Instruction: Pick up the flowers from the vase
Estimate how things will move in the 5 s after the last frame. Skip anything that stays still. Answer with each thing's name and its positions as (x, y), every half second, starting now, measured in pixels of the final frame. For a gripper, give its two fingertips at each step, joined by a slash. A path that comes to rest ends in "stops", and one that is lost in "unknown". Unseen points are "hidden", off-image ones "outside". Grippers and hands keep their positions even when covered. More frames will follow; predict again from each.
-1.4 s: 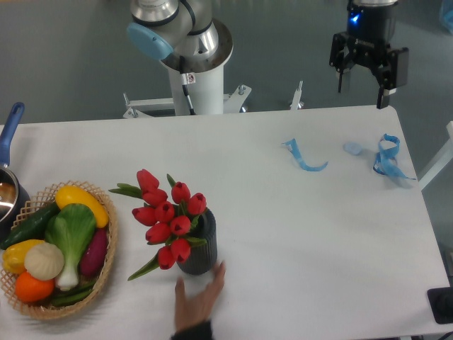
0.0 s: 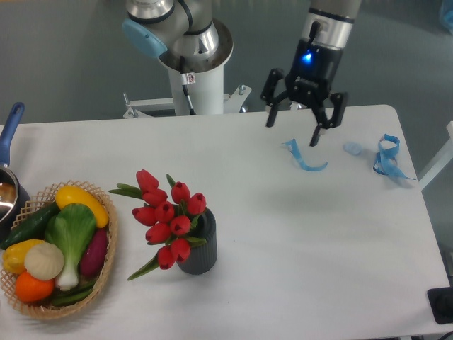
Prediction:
red tulip bouquet: (170, 220) (170, 220) (170, 220) (170, 220) (170, 220) (169, 219) (173, 214) (176, 191) (174, 159) (184, 124) (305, 133)
gripper: (312, 143)/(271, 126) (269, 167)/(231, 144) (236, 201)/(204, 173) (216, 222)/(187, 191) (201, 235)/(173, 203) (183, 233)/(168, 215) (188, 229)/(176, 216) (191, 212)/(176, 199) (188, 187)/(170, 174) (186, 153)/(166, 140) (319, 160)/(297, 153)

